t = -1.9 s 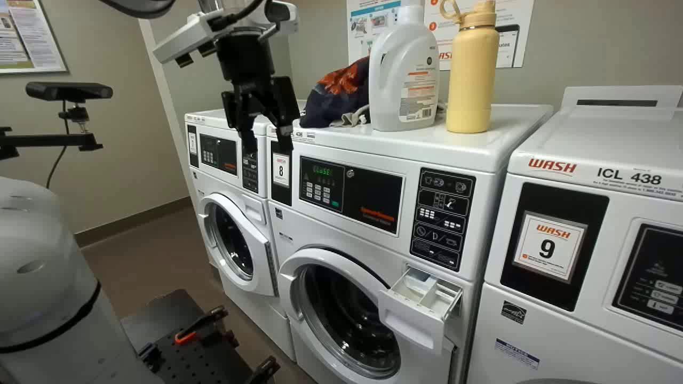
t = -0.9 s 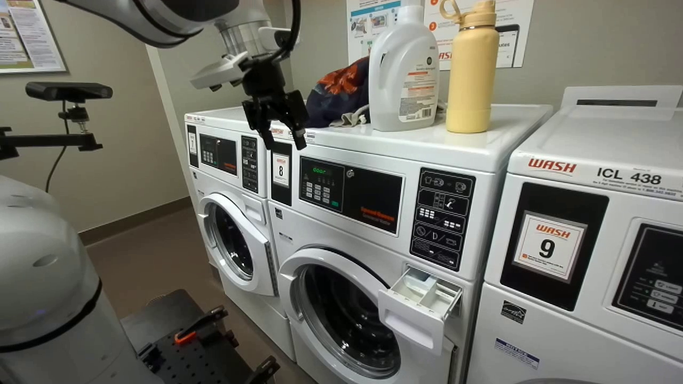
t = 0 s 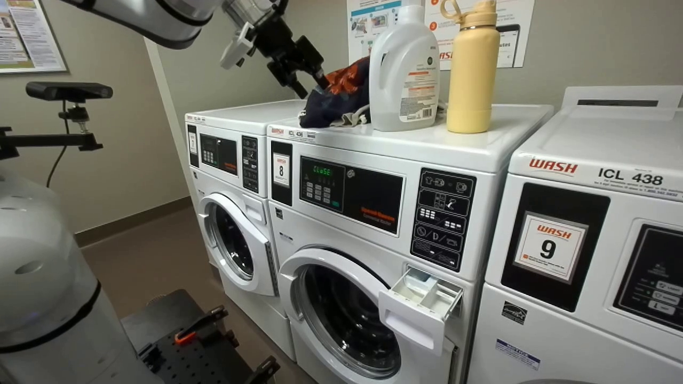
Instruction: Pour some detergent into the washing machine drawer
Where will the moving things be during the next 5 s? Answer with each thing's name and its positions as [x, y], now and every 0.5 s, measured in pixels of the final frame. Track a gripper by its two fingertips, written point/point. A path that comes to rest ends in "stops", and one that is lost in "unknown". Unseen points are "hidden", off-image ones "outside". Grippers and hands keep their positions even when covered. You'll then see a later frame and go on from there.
white translucent detergent bottle: [404, 73] [404, 73] [404, 73] [404, 73] [404, 73] [404, 73] [402, 73] [401, 73] [398, 71] [385, 69] [375, 72]
gripper: [326, 87]/[305, 96] [351, 68]/[330, 79] [371, 74]/[350, 82] [381, 78]/[360, 85] [384, 79]/[361, 82] [381, 80]/[355, 81] [376, 83]/[360, 83] [374, 84]/[366, 84] [373, 83]/[364, 84] [354, 75]/[346, 76] [347, 77]/[338, 78]

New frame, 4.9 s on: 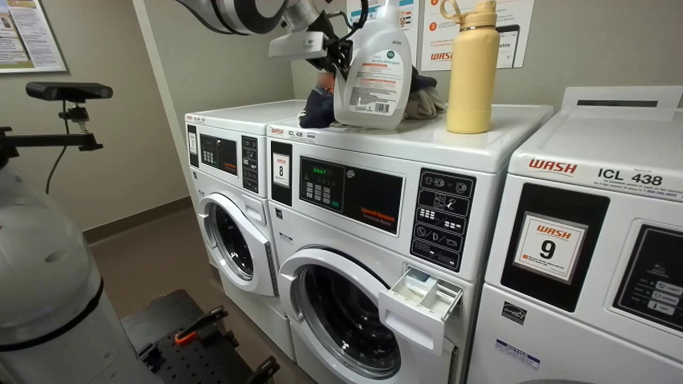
gripper: [347, 76]/[339, 77] [347, 84]/[335, 85] [354, 80]/[327, 84] [349, 76]/[320, 80] [351, 80]/[321, 85] [359, 78]/[330, 84] [359, 75]/[330, 79] [359, 75]/[337, 77] [358, 76]/[350, 77] [359, 76]/[351, 77] [336, 77]/[328, 77]

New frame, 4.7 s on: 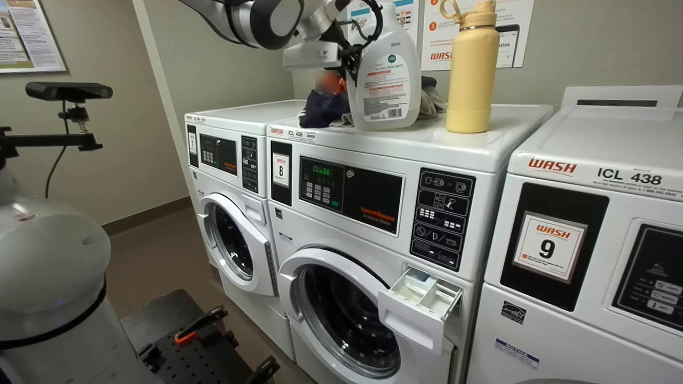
white translucent detergent bottle: [384, 70] [370, 66] [355, 62] [363, 75] [373, 108] [376, 146] [370, 165] [365, 182] [358, 198] [349, 205] [349, 205]
gripper: [355, 77]/[348, 77] [326, 76]/[319, 77] [327, 63]/[320, 63] [334, 64]/[327, 63] [346, 97]/[339, 93] [351, 129]/[344, 123] [346, 143]/[340, 135] [343, 150]/[340, 141] [344, 164]/[342, 154] stops

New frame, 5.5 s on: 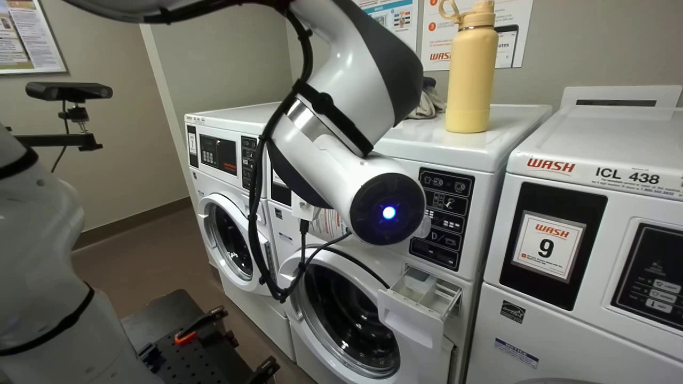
white translucent detergent bottle: [353, 211] [354, 215] [355, 219] [352, 222] [343, 224] [334, 222] stops
gripper: [354, 173]/[356, 163] [352, 182]/[354, 172] [351, 177]/[354, 167] [355, 178]/[358, 168] [349, 190]/[354, 181] [342, 186]/[346, 178] [342, 184]/[347, 175] [343, 183]/[348, 174] [341, 185]/[345, 175] [332, 183]/[335, 173] [330, 189]/[331, 179]

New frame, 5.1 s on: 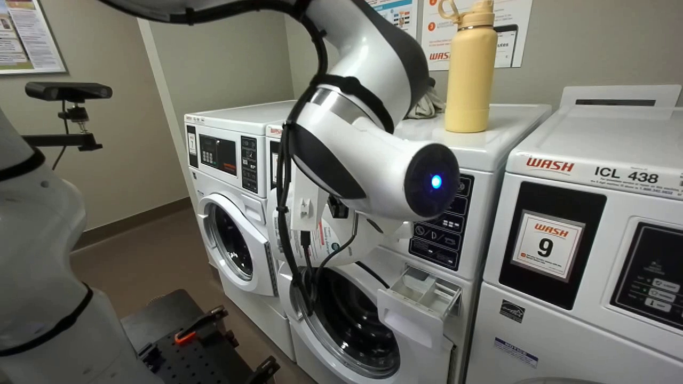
white translucent detergent bottle: [337, 222] [333, 211] [332, 186] [330, 144] [331, 91] [343, 58] [369, 60] [383, 71] stops
gripper: [329, 189]/[329, 179] [319, 177]/[317, 167] [315, 159]/[311, 150] [310, 122]/[305, 115] [304, 72]/[297, 67] [318, 49]/[311, 46] [346, 64]/[340, 63] [359, 73]/[352, 73] [362, 58]/[344, 60] [346, 46]/[321, 50] [317, 33]/[293, 41]

